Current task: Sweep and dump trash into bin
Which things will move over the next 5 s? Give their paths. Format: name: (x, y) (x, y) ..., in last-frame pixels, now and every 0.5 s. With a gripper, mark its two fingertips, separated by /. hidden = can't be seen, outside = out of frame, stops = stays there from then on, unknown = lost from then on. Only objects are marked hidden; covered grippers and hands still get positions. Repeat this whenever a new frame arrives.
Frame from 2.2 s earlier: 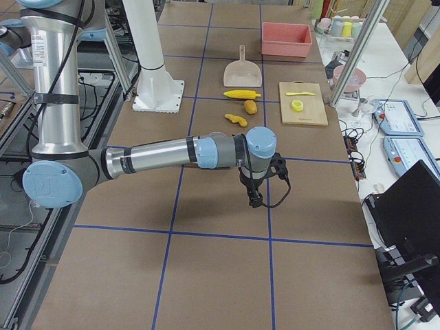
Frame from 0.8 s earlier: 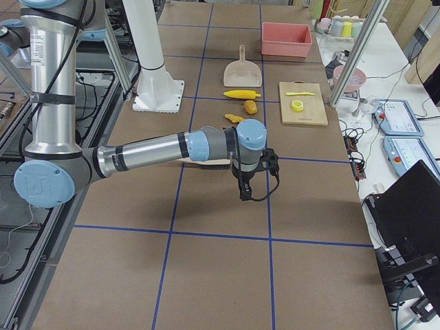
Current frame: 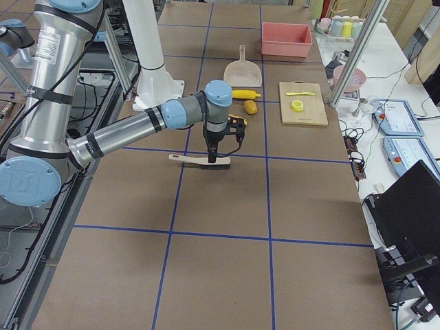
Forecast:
beige hand brush with black bristles: (203, 162) (203, 162) (203, 162) (203, 162) (203, 162) (203, 162) (203, 162) (203, 162) (203, 159) (206, 148) (212, 131)
robot's left gripper: outside outside/(256, 2) (266, 9)/(261, 13) (265, 25)/(256, 28) (258, 37)/(247, 39) (252, 44)/(240, 45) (247, 51)/(235, 51) (249, 55)/(237, 55) (248, 60)/(237, 60) (245, 62)/(237, 62) (243, 63)/(239, 63)
robot's right gripper: (211, 143)/(211, 161) (203, 137)/(201, 153) (197, 143)/(195, 158) (191, 144)/(191, 159) (183, 147)/(184, 161) (179, 151)/(179, 166) (177, 154)/(177, 167) (175, 156)/(175, 166) (173, 159)/(173, 163) (176, 146)/(176, 151) (183, 130)/(183, 134)

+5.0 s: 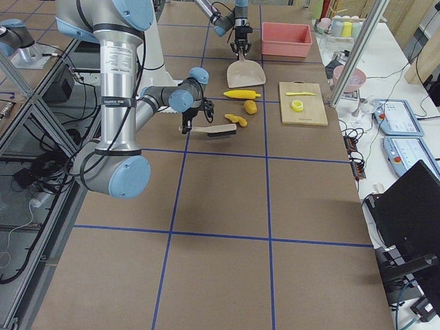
beige hand brush with black bristles: (212, 130) (217, 122) (225, 124) (232, 127) (233, 122) (230, 112) (229, 106) (228, 103) (227, 101) stops
beige dustpan: (245, 70) (245, 70) (245, 70) (245, 70) (245, 69) (245, 69) (245, 68) (244, 67) (243, 65) (246, 62) (247, 60)
yellow toy ginger root: (236, 120) (236, 120) (238, 121) (240, 121) (240, 117) (239, 110) (237, 104) (235, 102) (234, 99) stops
robot's left gripper: (243, 63)/(239, 63) (243, 62)/(238, 62) (243, 62)/(239, 63) (244, 62)/(239, 62) (244, 62)/(239, 62) (244, 62)/(239, 62) (245, 60)/(240, 60) (241, 58)/(236, 58) (243, 57)/(238, 57) (247, 54)/(242, 54) (246, 53)/(241, 53)
robot's right gripper: (183, 130)/(184, 134) (189, 121)/(190, 125) (205, 122)/(206, 126) (208, 126)/(208, 130) (205, 120)/(206, 123) (205, 110)/(205, 114) (203, 104)/(203, 107) (202, 103)/(202, 106) (202, 101)/(202, 104) stops

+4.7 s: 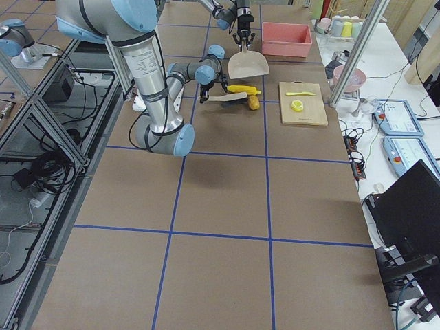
beige hand brush with black bristles: (227, 98) (227, 98) (227, 98) (228, 100) (230, 102) (232, 105) (233, 105) (234, 103) (234, 100) (232, 93) (229, 88)
beige dustpan: (247, 61) (246, 59) (245, 57) (244, 57) (242, 61) (241, 64) stops
orange-brown toy potato: (254, 102) (254, 102) (254, 102) (254, 102) (254, 102) (254, 102) (253, 101) (253, 99) (253, 96) (254, 92) (254, 90)
yellow toy ginger root: (234, 98) (234, 97) (234, 97) (234, 97) (234, 96) (234, 96) (234, 96) (234, 96) (233, 95) (232, 93) (231, 89)
robot's right gripper: (201, 100)/(201, 103) (200, 99)/(200, 102) (200, 99)/(201, 103) (201, 99)/(202, 103) (203, 99)/(203, 103) (206, 103)/(206, 106) (209, 106)/(208, 109) (210, 103)/(210, 106) (209, 96)/(208, 99) (208, 90)/(207, 93) (205, 84)/(205, 87)

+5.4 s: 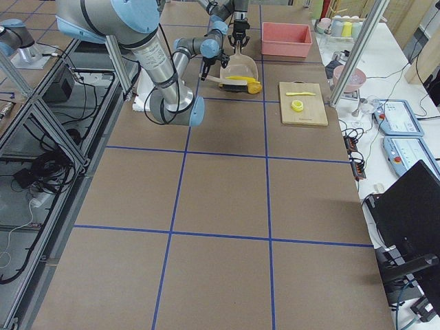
beige hand brush with black bristles: (226, 82) (226, 78) (227, 73) (228, 71) (226, 77) (225, 82) (227, 87) (230, 91) (232, 94) (231, 87) (230, 81)
robot's right gripper: (203, 78)/(202, 81) (202, 73)/(201, 76) (203, 69)/(202, 72) (204, 66)/(203, 69) (202, 71)/(202, 73) (199, 80)/(199, 83) (202, 95)/(202, 97) (204, 100)/(204, 102) (206, 94)/(206, 97) (204, 86)/(204, 89) (204, 80)/(204, 82)

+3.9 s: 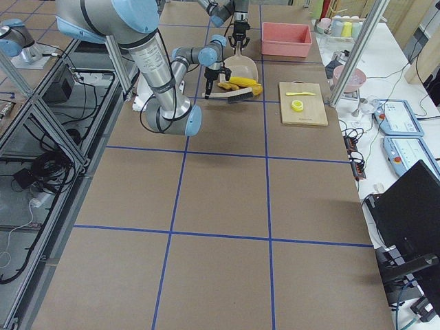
beige hand brush with black bristles: (232, 95) (231, 88) (230, 82) (230, 78) (230, 81) (229, 90) (231, 94) (233, 97) (236, 96) (238, 94) (239, 93)
robot's right gripper: (206, 96)/(206, 99) (205, 87)/(205, 90) (204, 80)/(204, 83) (206, 79)/(206, 81) (204, 83)/(204, 85) (203, 89)/(202, 91) (205, 92)/(205, 94) (208, 95)/(207, 98) (211, 95)/(211, 97) (214, 93)/(213, 95) (214, 91)/(214, 94)

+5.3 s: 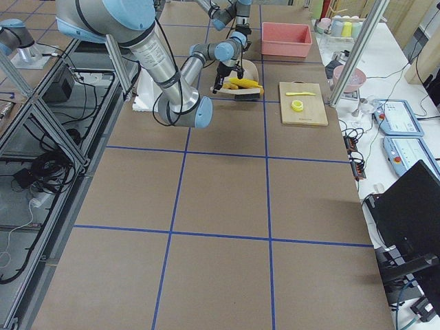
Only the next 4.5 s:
beige hand brush with black bristles: (239, 93) (239, 88) (240, 83) (241, 79) (241, 76) (241, 72) (240, 71) (239, 72) (238, 74) (236, 77)
yellow toy corn cob: (243, 83) (244, 81) (246, 79) (245, 77) (243, 76) (241, 74) (239, 75) (238, 79) (237, 83) (236, 85)
robot's right gripper: (214, 91)/(214, 94) (215, 88)/(215, 90) (215, 83)/(215, 85) (215, 77)/(215, 80) (216, 74)/(216, 77) (216, 69)/(216, 72) (215, 66)/(215, 69) (214, 64)/(214, 67) (213, 67)/(212, 70) (211, 73)/(211, 76)

